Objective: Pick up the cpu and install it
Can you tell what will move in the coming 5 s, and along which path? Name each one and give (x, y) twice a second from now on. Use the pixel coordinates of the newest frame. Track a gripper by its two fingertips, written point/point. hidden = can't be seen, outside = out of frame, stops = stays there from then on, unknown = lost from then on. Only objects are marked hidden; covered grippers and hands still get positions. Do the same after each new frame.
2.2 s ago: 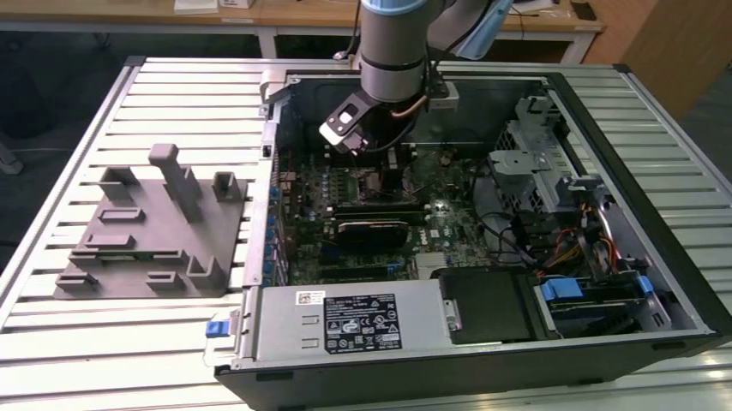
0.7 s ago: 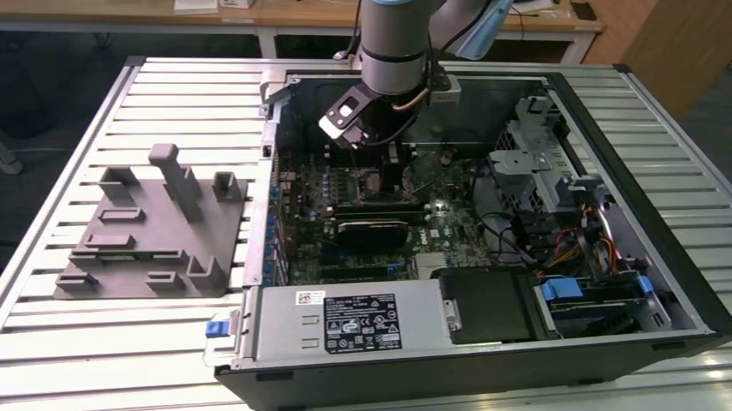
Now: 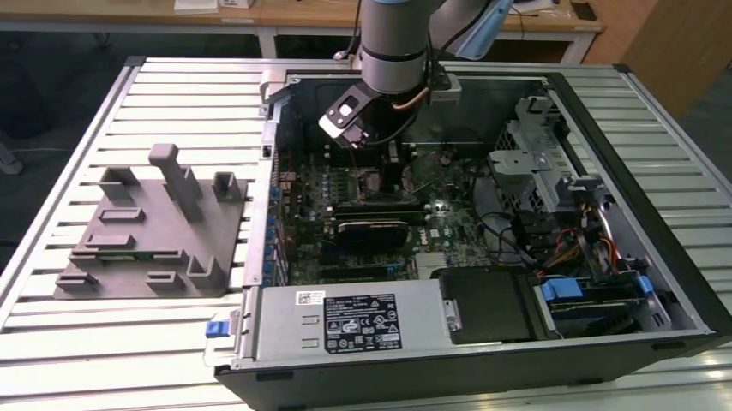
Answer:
gripper: (386, 196)/(382, 173) (386, 194)/(383, 177) (385, 189)/(384, 182) (384, 186)/(384, 185) (384, 185)/(384, 185) (384, 183)/(384, 182) (385, 179)/(385, 178) (386, 174)/(386, 174) stops

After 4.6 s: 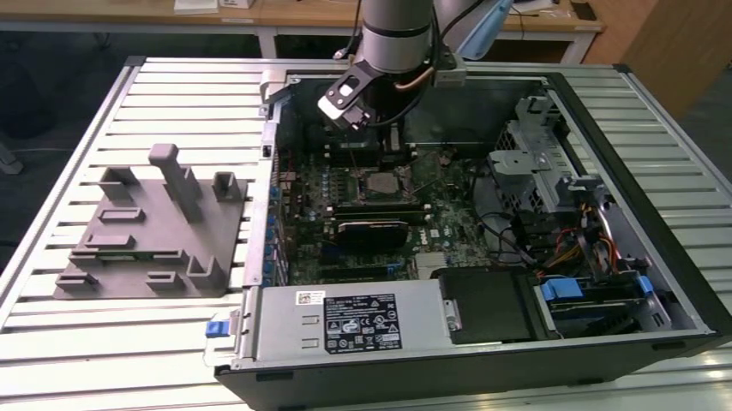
gripper: (386, 173)/(386, 173) (386, 172)/(386, 172) (386, 171)/(386, 171) (386, 170)/(386, 169) (387, 168)/(387, 168) (387, 168)/(387, 168) (387, 168)/(387, 168) (391, 168)/(391, 167) (395, 168)/(395, 167) (399, 168)/(399, 167) (403, 167)/(403, 167)

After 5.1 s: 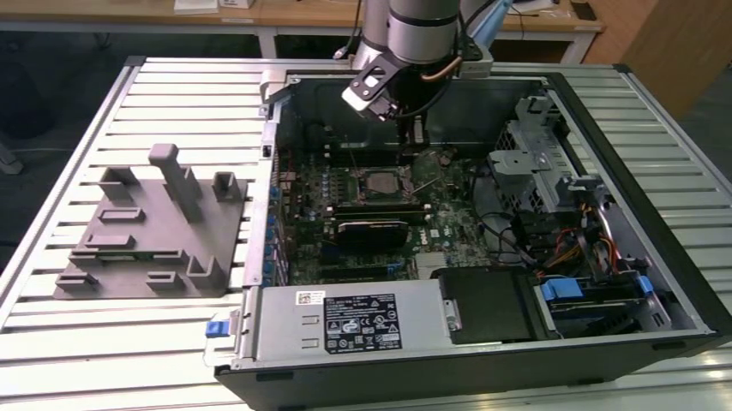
gripper: (404, 167)/(404, 167) (409, 167)/(409, 167) (414, 167)/(414, 167) (414, 165)/(414, 164) (415, 161)/(415, 161) (416, 158)/(416, 158) (416, 158)/(416, 157) (419, 158)/(419, 157) (428, 157)/(428, 157) (437, 157)/(437, 157) (446, 157)/(446, 157)

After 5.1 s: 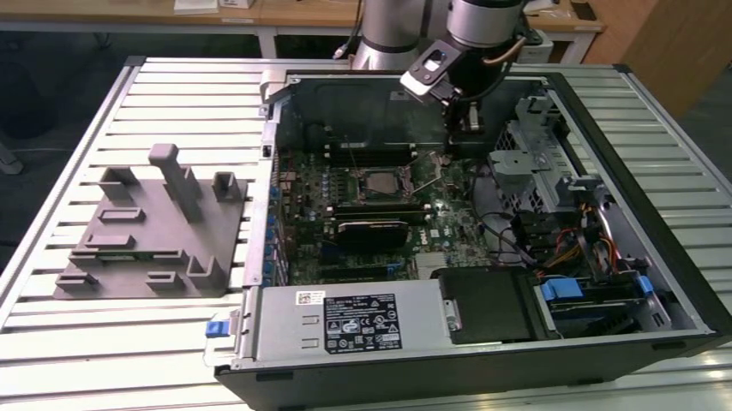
metal CPU socket retention bracket: (422, 172) (422, 172) (422, 172) (422, 172) (422, 172) (422, 172) (421, 172) (420, 170) (415, 168) (409, 166) (403, 166)
gripper: (448, 157)/(448, 157) (450, 159)/(450, 159) (450, 163)/(450, 163) (449, 167)/(449, 167) (448, 170)/(448, 170) (448, 170)/(448, 170) (445, 170)/(445, 170) (439, 171)/(438, 170) (431, 171)/(431, 171) (422, 171)/(422, 171) (412, 171)/(412, 171)

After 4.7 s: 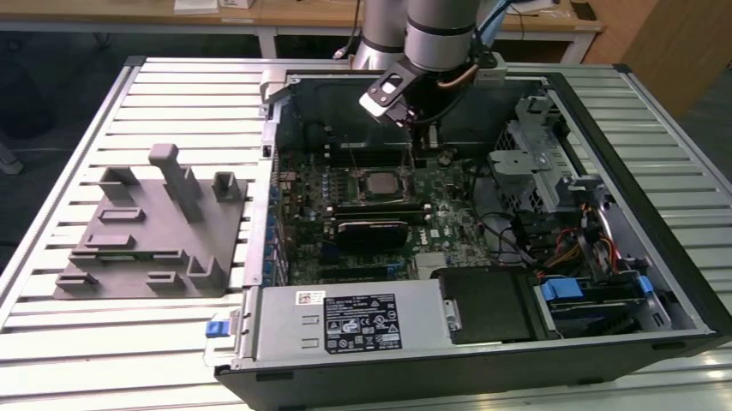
metal CPU socket retention bracket: (406, 166) (400, 166) (391, 173) (383, 182) stops
gripper: (418, 171)/(418, 171) (408, 171)/(408, 171) (399, 171)/(399, 171) (394, 172)/(393, 172) (391, 174)/(391, 174) (387, 176)/(387, 176) stops

